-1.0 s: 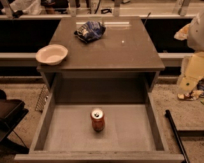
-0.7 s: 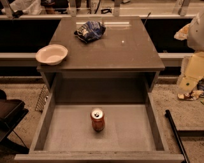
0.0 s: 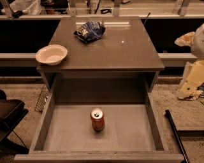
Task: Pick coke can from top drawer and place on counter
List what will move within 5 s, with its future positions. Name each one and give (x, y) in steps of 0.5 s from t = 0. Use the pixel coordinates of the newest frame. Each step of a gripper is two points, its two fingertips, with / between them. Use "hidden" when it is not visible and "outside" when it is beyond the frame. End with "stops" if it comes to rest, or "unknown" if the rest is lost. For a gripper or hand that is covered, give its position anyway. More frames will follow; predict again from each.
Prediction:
robot gripper: (176, 42)/(179, 96) (163, 61)/(163, 110) (146, 74)/(141, 121) (140, 78)/(133, 124) (136, 79)/(130, 125) (123, 88)/(117, 131) (116, 94)/(110, 135) (110, 98)/(104, 137) (105, 98)/(99, 137) (101, 99)/(96, 134) (95, 106)/(92, 126)

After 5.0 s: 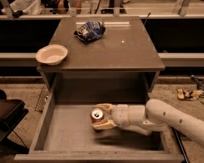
red coke can: (98, 120) (97, 119) (97, 118) (102, 101) (105, 81) (105, 57) (108, 40) (117, 32) (133, 36) (133, 43) (133, 46)
robot gripper: (95, 106)/(92, 126) (95, 106)/(92, 124) (94, 106)/(92, 124) (98, 87)/(95, 106) (103, 66)/(98, 83) (104, 43)/(97, 57) (108, 27)/(100, 39) (118, 19)/(109, 30) (134, 25)/(125, 34) (133, 32)/(125, 41) (133, 35)/(124, 44)

